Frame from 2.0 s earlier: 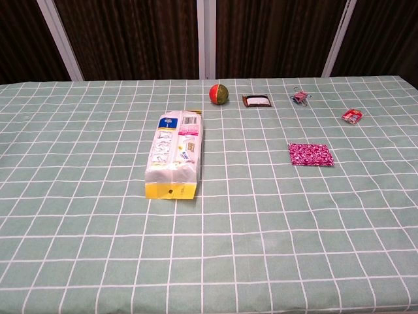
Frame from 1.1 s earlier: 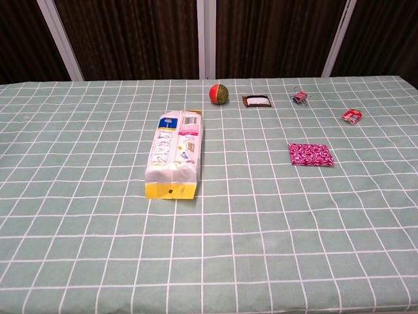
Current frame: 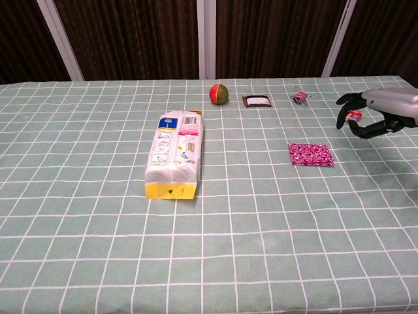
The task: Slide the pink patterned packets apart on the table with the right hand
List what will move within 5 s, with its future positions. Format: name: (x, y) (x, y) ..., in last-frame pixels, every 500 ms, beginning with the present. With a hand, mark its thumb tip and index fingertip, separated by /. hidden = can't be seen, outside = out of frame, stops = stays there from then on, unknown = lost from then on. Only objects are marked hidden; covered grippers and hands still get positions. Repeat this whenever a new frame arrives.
pink patterned packet: (311, 154) (311, 154) (311, 154) (312, 165) (321, 186) (323, 190) stops
pink patterned packet: (311, 155) (311, 155) (311, 155) (312, 162) (313, 163) (313, 164) (313, 164) (296, 161) (291, 161) (291, 161) (281, 163)
pink patterned packet: (311, 156) (311, 156) (311, 156) (311, 158) (311, 157) (312, 157) (312, 157) (303, 154) stops
right robot hand: (351, 122)/(338, 128) (339, 132)/(330, 138) (317, 139)/(310, 145) (320, 157)/(310, 160) (334, 166)/(323, 169) (336, 152)/(328, 157) (342, 158)/(335, 164) (324, 159)/(317, 164) (310, 154)/(303, 158) (320, 154)/(314, 158) (309, 155)/(303, 159)

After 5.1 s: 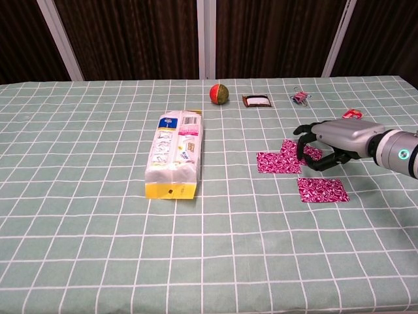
pink patterned packet: (279, 163) (270, 164) (267, 164) (261, 165) (255, 166) stops
pink patterned packet: (301, 154) (301, 154) (301, 154) (301, 154) (301, 154) (301, 154) (301, 154) (302, 153) (307, 152) (317, 164) (320, 181)
right robot hand: (305, 155)/(300, 159) (289, 155)/(283, 159) (287, 157)/(281, 161) (292, 160)/(289, 157) (297, 160)/(295, 141) (302, 160)/(297, 137) (297, 164)/(293, 141) (298, 165)/(294, 142) (308, 164)/(298, 141) (318, 177)/(307, 152) (320, 194)/(309, 168)

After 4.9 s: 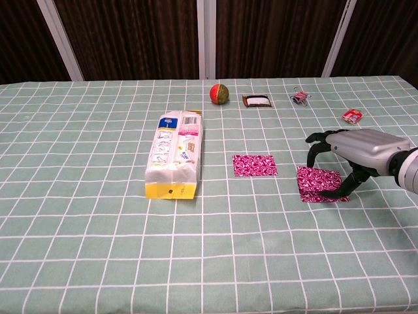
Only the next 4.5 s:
pink patterned packet: (255, 166) (255, 166) (255, 166) (255, 166) (255, 166) (255, 166) (258, 164) (283, 165) (318, 180) (320, 187)
pink patterned packet: (320, 180) (320, 186) (321, 190) stops
right robot hand: (320, 193)/(310, 167) (321, 200)/(309, 173) (317, 197)/(301, 167) (286, 170)/(272, 141) (260, 176)/(247, 148) (259, 178)/(248, 152) (262, 175)/(251, 151) (289, 176)/(276, 152) (324, 192)/(310, 167) (328, 200)/(313, 174)

